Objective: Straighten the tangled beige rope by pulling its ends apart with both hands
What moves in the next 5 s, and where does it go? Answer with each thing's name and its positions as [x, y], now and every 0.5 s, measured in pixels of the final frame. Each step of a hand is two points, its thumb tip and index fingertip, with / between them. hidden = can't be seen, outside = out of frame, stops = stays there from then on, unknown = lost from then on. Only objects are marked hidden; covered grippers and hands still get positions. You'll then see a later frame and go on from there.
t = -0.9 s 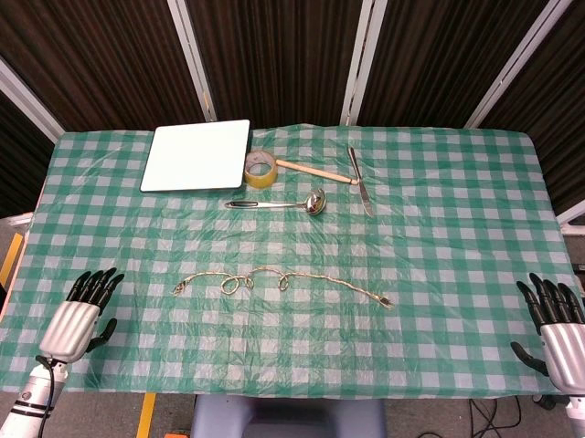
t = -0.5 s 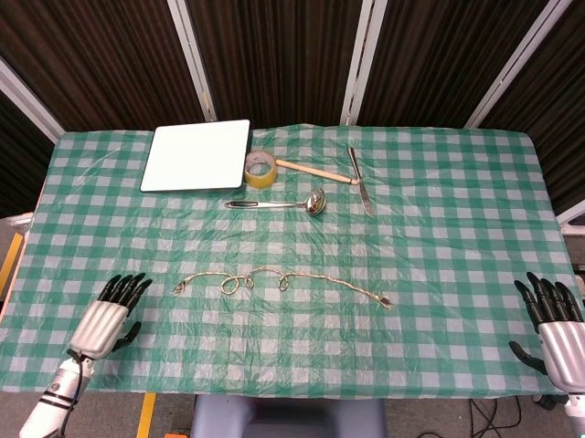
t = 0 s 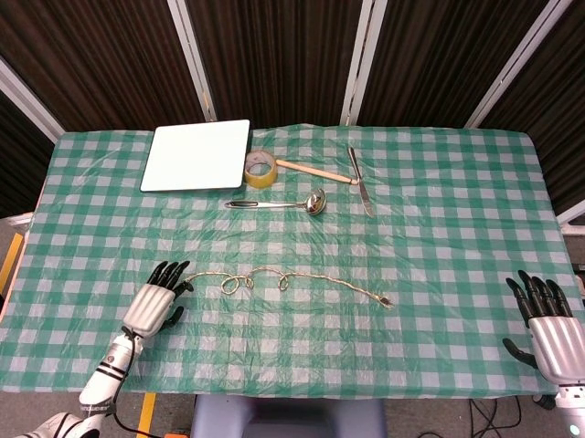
left robot hand: [181, 308]/[191, 288] [184, 296]/[192, 278] [183, 291]/[189, 276] [181, 291]/[184, 279] [180, 292]/[183, 281] [180, 292]/[182, 281] [178, 290]/[180, 280] [174, 289]/[176, 279] [173, 288]/[175, 278] [171, 288]/[173, 278] [166, 287]/[169, 276]
right robot hand: [504, 339]/[507, 278] [507, 338]/[511, 278] [507, 339]/[511, 278] [505, 341]/[508, 279] [501, 341]/[502, 281] [461, 331]/[454, 286] [404, 310]/[395, 283] [377, 300]/[367, 278] [376, 298]/[367, 282] [376, 298]/[370, 285] [385, 295]/[379, 283]

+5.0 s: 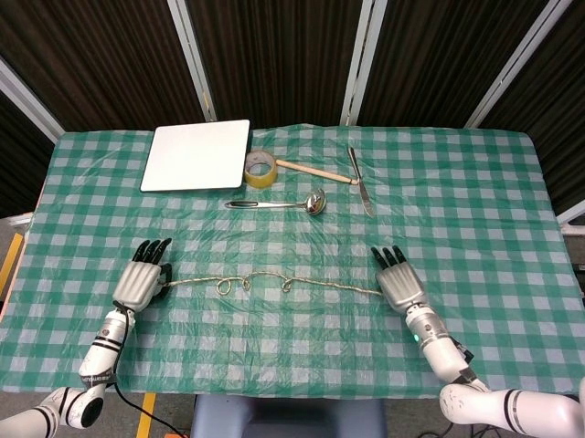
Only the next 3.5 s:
beige rope: [273, 284] [282, 282] [303, 280] stops
left robot hand: [166, 287]/[169, 276] [142, 275]/[144, 264] [133, 276]/[134, 266] [135, 276]/[136, 267] [140, 278]/[140, 268] [141, 277]/[146, 238] [112, 301]/[114, 256] [95, 316]/[94, 267]
right robot hand: [385, 295]/[379, 283] [428, 283]/[424, 270] [468, 285]/[467, 273] [466, 290]/[465, 278] [463, 293]/[462, 281] [465, 297]/[457, 253] [493, 317]/[494, 268] [509, 329]/[516, 276]

